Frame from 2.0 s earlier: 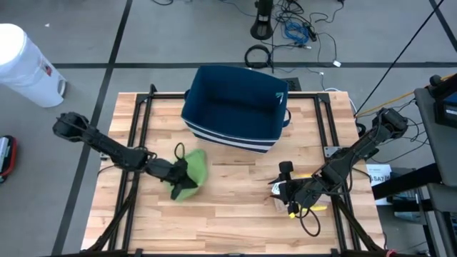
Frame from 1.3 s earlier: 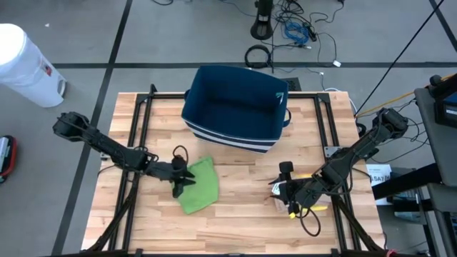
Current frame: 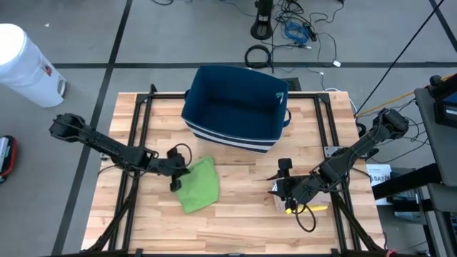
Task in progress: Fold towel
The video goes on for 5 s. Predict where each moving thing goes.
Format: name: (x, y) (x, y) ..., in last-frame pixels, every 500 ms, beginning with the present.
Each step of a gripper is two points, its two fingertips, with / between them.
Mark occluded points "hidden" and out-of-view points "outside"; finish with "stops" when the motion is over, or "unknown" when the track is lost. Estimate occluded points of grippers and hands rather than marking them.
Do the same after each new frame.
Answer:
green towel: (196, 185) (199, 186) (197, 193) (196, 197) (196, 197) (198, 198) (201, 199) (205, 197) (209, 196) stops
robot's left gripper: (190, 172)/(190, 173) (202, 181)/(201, 181) (199, 198)/(198, 198) (196, 200)/(196, 200) (196, 200)/(196, 200) (193, 202)/(193, 202) (192, 200)/(192, 201) (198, 197)/(197, 200) (197, 189)/(197, 194) (200, 185)/(200, 190) (201, 186)/(201, 192)
robot's right gripper: (269, 190)/(267, 180) (262, 197)/(260, 187) (233, 194)/(231, 184) (218, 187)/(217, 178) (214, 180)/(214, 173) (218, 183)/(218, 183) (238, 192)/(238, 192) (246, 190)/(246, 190) (249, 189)/(249, 189) stops

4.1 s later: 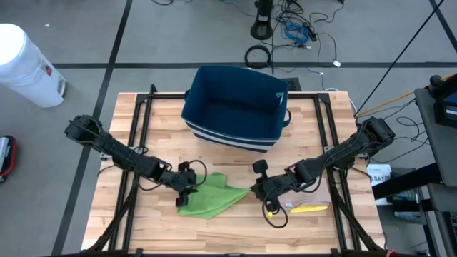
green towel: (210, 196) (210, 196) (210, 196) (210, 196) (210, 196) (210, 196) (210, 196) (219, 193) (239, 197) (248, 193) (241, 174)
robot's left gripper: (197, 187)/(197, 192) (201, 188)/(201, 193) (201, 184)/(201, 190) (200, 183)/(201, 192) (202, 184)/(202, 191) (203, 183)/(204, 189) (204, 186)/(204, 186) (215, 190)/(214, 190) (215, 189)/(215, 189) (211, 190)/(211, 190) (213, 146)/(213, 146)
robot's right gripper: (250, 189)/(250, 189) (251, 189)/(251, 189) (250, 189)/(250, 189) (250, 189)/(250, 189) (250, 189)/(250, 189) (250, 189)/(250, 189) (251, 189)/(251, 189) (252, 188)/(252, 188) (275, 194)/(275, 194) (293, 192)/(293, 192) (280, 162)/(280, 162)

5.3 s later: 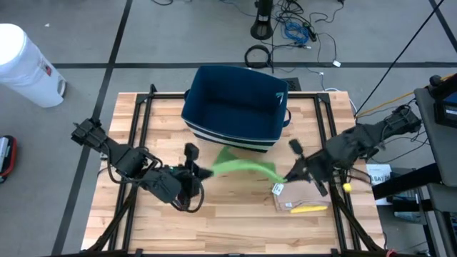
green towel: (245, 164) (241, 186) (239, 196) (239, 194) (239, 191) (239, 189) stops
robot's left gripper: (214, 171)/(214, 171) (212, 200)/(212, 200) (210, 211)/(210, 211) (219, 195)/(219, 195) (220, 177)/(220, 177) (216, 173)/(216, 173) (216, 171)/(216, 172) (215, 170)/(215, 174) (215, 172)/(215, 178) (214, 200)/(212, 205) (224, 207)/(222, 212)
robot's right gripper: (283, 181)/(283, 181) (273, 214)/(273, 214) (265, 225)/(265, 225) (263, 203)/(263, 203) (263, 180)/(263, 180) (267, 170)/(267, 170) (268, 169)/(267, 169) (270, 168)/(269, 162) (269, 182)/(267, 175) (268, 208)/(265, 201) (270, 209)/(267, 202)

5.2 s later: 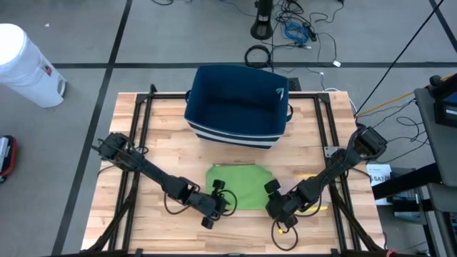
green towel: (239, 187) (236, 187) (233, 186) (231, 186) (231, 186) (230, 187) (227, 190) (226, 193) (226, 200) (234, 206) (240, 210)
robot's left gripper: (230, 206)/(228, 211) (239, 203)/(238, 209) (249, 204)/(248, 209) (248, 207)/(247, 213) (249, 199)/(248, 210) (247, 201)/(247, 208) (243, 213)/(243, 214) (239, 222)/(238, 222) (236, 230)/(236, 230) (235, 237)/(235, 237) (234, 237)/(234, 237)
robot's right gripper: (271, 210)/(268, 204) (268, 206)/(267, 205) (258, 209)/(258, 209) (251, 204)/(251, 204) (250, 204)/(250, 204) (247, 203)/(247, 203) (256, 206)/(253, 198) (262, 210)/(257, 200) (260, 205)/(258, 201) (264, 213)/(264, 212) (273, 234)/(271, 232)

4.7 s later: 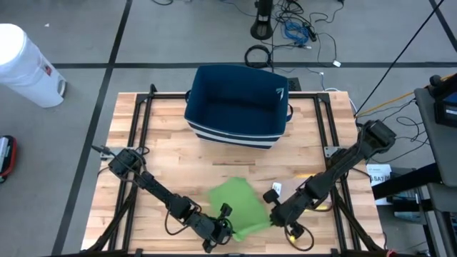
green towel: (239, 208) (241, 211) (244, 213) (244, 214) (243, 211) (246, 201) (246, 201) (247, 201) (247, 202) (247, 202) (249, 207)
robot's left gripper: (234, 237)/(234, 237) (232, 238)/(232, 238) (232, 239)/(232, 239) (231, 242)/(231, 242) (229, 240)/(229, 240) (230, 227)/(230, 227) (231, 229)/(231, 229) (233, 232)/(233, 232) (238, 229)/(238, 229) (239, 226)/(239, 226) (237, 232)/(237, 232)
robot's right gripper: (270, 223)/(270, 223) (279, 241)/(274, 234) (259, 216)/(254, 207) (246, 210)/(243, 204) (248, 201)/(245, 194) (253, 189)/(251, 183) (263, 210)/(259, 202) (270, 233)/(264, 223) (271, 236)/(267, 225) (270, 236)/(268, 227) (269, 234)/(269, 233)

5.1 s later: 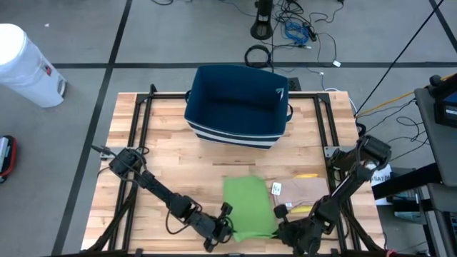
green towel: (249, 208) (251, 205) (250, 200) (249, 197) (248, 196) stops
robot's left gripper: (235, 234)/(235, 235) (237, 229)/(237, 229) (240, 214)/(240, 214) (235, 199)/(235, 199) (234, 191)/(234, 193) (231, 189)/(232, 194) (230, 185)/(231, 190) (230, 188)/(232, 193) (239, 190)/(241, 196) (235, 184)/(236, 189) (239, 187)/(240, 193)
robot's right gripper: (271, 236)/(271, 236) (270, 223)/(270, 223) (263, 208)/(263, 208) (261, 193)/(261, 193) (262, 180)/(262, 179) (265, 180)/(264, 174) (265, 176)/(265, 168) (259, 200)/(257, 192) (258, 204)/(255, 196) (260, 207)/(258, 200) (260, 208)/(257, 200)

